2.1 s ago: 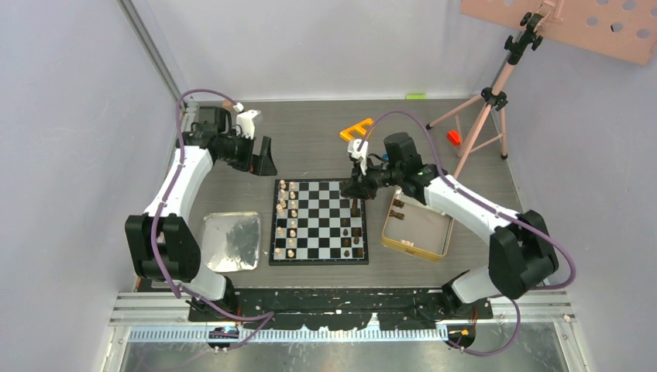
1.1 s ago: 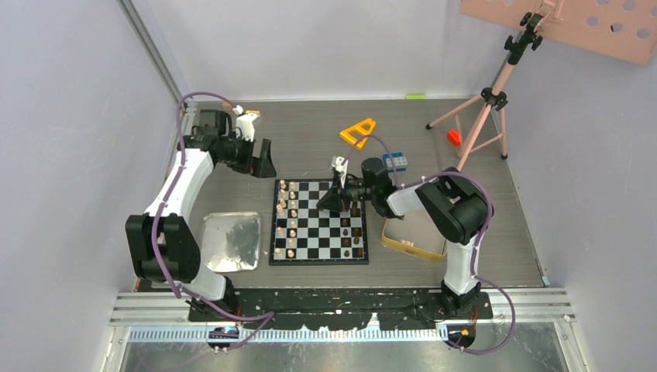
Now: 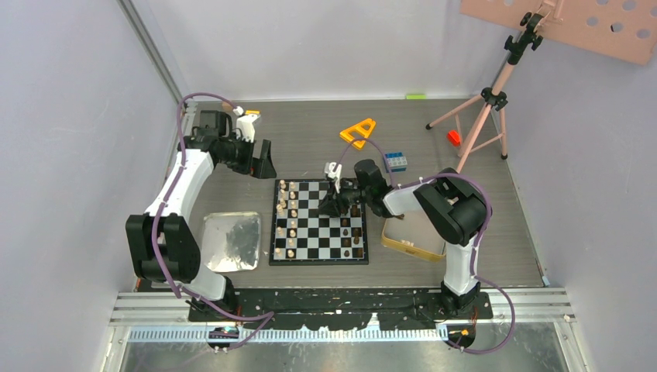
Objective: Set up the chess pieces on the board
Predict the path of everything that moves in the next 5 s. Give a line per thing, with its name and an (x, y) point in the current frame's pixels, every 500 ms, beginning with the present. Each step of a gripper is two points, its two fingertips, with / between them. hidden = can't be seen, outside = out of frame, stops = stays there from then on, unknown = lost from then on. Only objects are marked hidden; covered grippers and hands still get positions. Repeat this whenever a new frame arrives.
robot's left gripper: (254, 168)/(276, 174) (254, 168)/(276, 174) (255, 168)/(276, 174) (255, 168)/(276, 174) (255, 168)/(276, 174) (255, 168)/(276, 174) (255, 168)/(276, 174) (255, 168)/(276, 174) (255, 168)/(276, 174) (255, 168)/(276, 175) (298, 183)/(311, 199)
robot's right gripper: (317, 211)/(318, 207) (318, 208)/(319, 205) (327, 200)/(328, 197) (335, 199)/(336, 196) (337, 202)/(338, 199) (338, 202)/(339, 199) (340, 196)/(341, 193) (341, 197)/(342, 194) (341, 200)/(343, 193) (342, 199)/(344, 192) (379, 165)/(383, 161)

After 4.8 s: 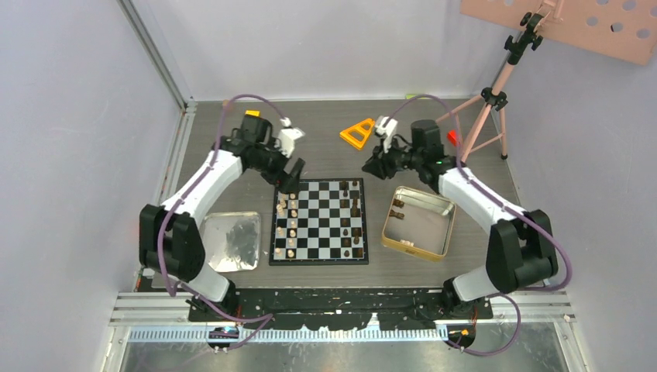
dark brown chess piece: (396, 215) (396, 215) (396, 215) (396, 215) (396, 215) (396, 215) (398, 213) (399, 212) (392, 197) (372, 179) (365, 169)
robot's left gripper: (283, 175)/(300, 190) (326, 196)/(333, 209) (337, 199)/(341, 205) (342, 203)/(343, 206) (333, 198)/(338, 209) (308, 176)/(318, 188) (303, 177)/(314, 188) (300, 175)/(311, 185) (317, 174)/(327, 183) (350, 161)/(357, 161) (360, 169)/(366, 165)
robot's right gripper: (364, 168)/(367, 163) (411, 194)/(415, 190) (419, 211)/(422, 209) (419, 213)/(421, 211) (414, 214)/(420, 209) (402, 217)/(408, 208) (399, 218)/(404, 209) (403, 219)/(404, 216) (410, 204)/(411, 201) (373, 183)/(375, 179) (367, 173)/(369, 170)

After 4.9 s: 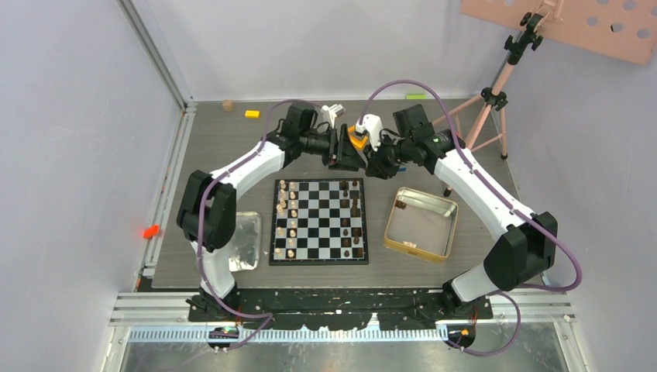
dark brown chess piece: (365, 170) (364, 166) (359, 154) (358, 148) (358, 148) (358, 148) (366, 163) (365, 199) (359, 212) (356, 218) (356, 219)
robot's left gripper: (359, 169)/(366, 164) (364, 167)/(366, 166) (355, 157)/(356, 155) (357, 148)/(357, 146) (357, 145)/(357, 143) (357, 144)/(357, 142) (331, 158)/(339, 157) (273, 162)/(290, 166) (247, 159)/(266, 161) (240, 158)/(259, 158) (239, 157)/(258, 158)
robot's right gripper: (367, 174)/(369, 171) (368, 171)/(370, 168) (371, 161)/(383, 153) (360, 145)/(365, 145) (359, 144)/(361, 144) (361, 143)/(362, 144) (374, 152)/(376, 151) (369, 206)/(370, 203) (362, 211)/(363, 208) (358, 217)/(359, 214) (358, 220)/(359, 217)

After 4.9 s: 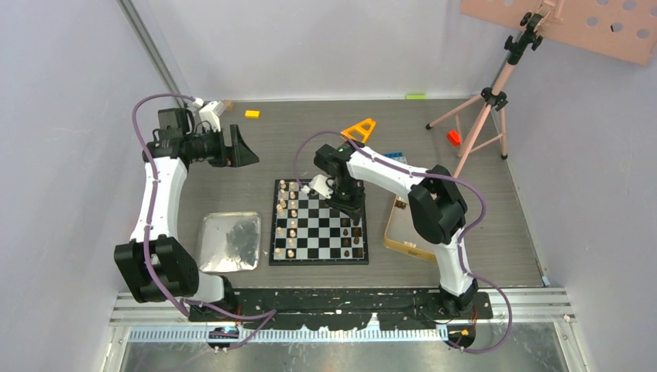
dark brown chess piece: (400, 204) (400, 204) (400, 204) (400, 204) (400, 204) hidden hidden hidden hidden (360, 174) (358, 172)
robot's left gripper: (240, 158)/(258, 158) (239, 158)/(257, 158) (238, 158)/(256, 158) (240, 159)/(257, 158) (254, 159)/(270, 160) (254, 157)/(271, 157) (253, 156)/(270, 157) (258, 156)/(275, 158) (300, 157)/(313, 166) (345, 162)/(353, 165) (354, 166)/(359, 163)
robot's right gripper: (358, 220)/(359, 217) (358, 221)/(359, 217) (356, 223)/(359, 214) (361, 206)/(366, 198) (403, 215)/(410, 207) (403, 209)/(408, 198) (401, 208)/(403, 201) (405, 210)/(405, 209) (409, 204)/(409, 204) (372, 187)/(372, 186) (362, 174)/(362, 174)

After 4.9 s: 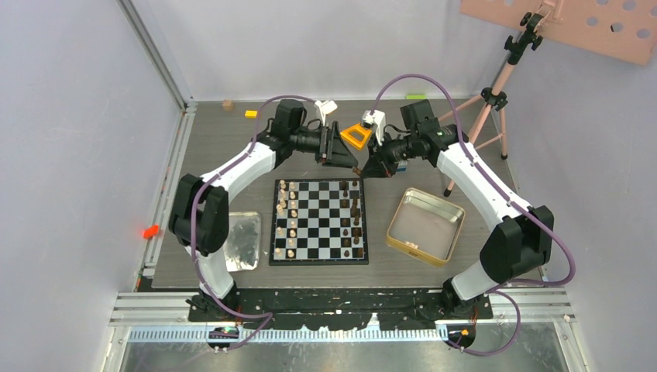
dark brown chess piece: (358, 172) (359, 172) (359, 172) (358, 165) (356, 158) stops
robot's right gripper: (362, 175)/(362, 174) (361, 173)/(361, 172) (361, 173)/(362, 173) (359, 169)/(365, 162) (356, 161)/(359, 158) (361, 161)/(365, 157) (361, 160)/(365, 156) (358, 162)/(362, 159) stops

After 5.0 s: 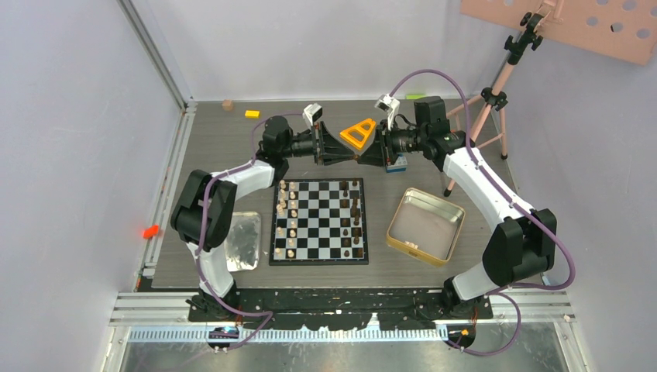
dark brown chess piece: (357, 157) (357, 159) (359, 165) (354, 176) (358, 179) (357, 183) (356, 187) (356, 191) stops
robot's left gripper: (353, 155)/(353, 153) (352, 158)/(353, 155) (306, 153)/(312, 146) (260, 159)/(276, 160) (247, 165)/(266, 167) stops
robot's right gripper: (358, 161)/(360, 159) (360, 161)/(361, 161) (367, 165)/(368, 164) (355, 177)/(356, 176) (362, 180)/(363, 179) (363, 184)/(363, 184) (358, 188)/(358, 187) (359, 189)/(359, 188) stops

